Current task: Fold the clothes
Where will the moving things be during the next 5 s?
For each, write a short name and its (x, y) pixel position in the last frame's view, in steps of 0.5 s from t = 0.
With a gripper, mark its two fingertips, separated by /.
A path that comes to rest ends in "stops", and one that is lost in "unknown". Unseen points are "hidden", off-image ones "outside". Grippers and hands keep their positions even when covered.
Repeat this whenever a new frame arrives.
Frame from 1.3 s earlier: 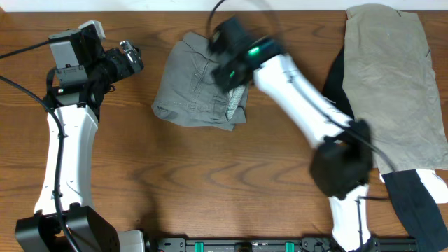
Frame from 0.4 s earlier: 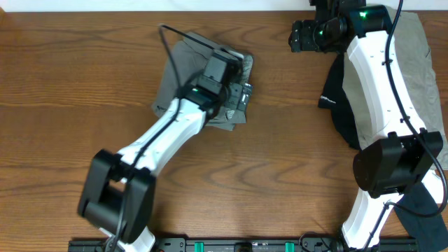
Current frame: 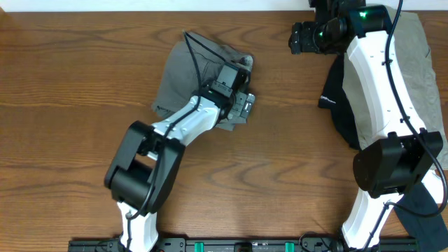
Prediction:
folded grey shorts: (203, 83) (176, 80) (149, 78) (125, 75) (110, 70) (95, 65) (91, 59) stops
robot's left gripper: (220, 89)/(247, 101) (234, 92)/(255, 105) (221, 87)/(223, 88) (144, 73)/(146, 74) (133, 76)/(134, 76) (122, 66)/(123, 66) (123, 60)/(123, 60) (108, 55)/(137, 61) (98, 39)/(135, 38) (119, 44)/(158, 43) (119, 45)/(158, 43)
robot's right gripper: (290, 43)/(319, 44) (293, 45)/(322, 45) (294, 46)/(322, 46) (294, 46)/(322, 46) (294, 46)/(322, 46) (294, 45)/(322, 45) (293, 48)/(321, 48) (291, 48)/(320, 48) (289, 44)/(320, 43) (298, 21)/(337, 15) (313, 13)/(357, 6)

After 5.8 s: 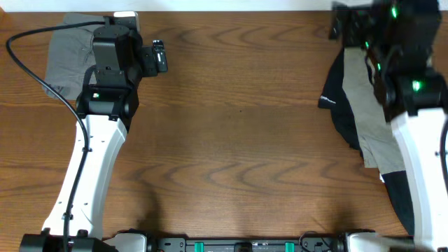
robot's left gripper: (119, 45)/(158, 43) (119, 45)/(158, 43) (119, 45)/(158, 43) (119, 45)/(158, 43) (119, 45)/(158, 43) (119, 45)/(158, 43) (121, 69)/(159, 68) (122, 122)/(159, 120) (125, 143)/(161, 142) stops
robot's right gripper: (337, 8)/(384, 7) (344, 93)/(385, 98) (335, 131)/(372, 135) (334, 139)/(371, 142) stops

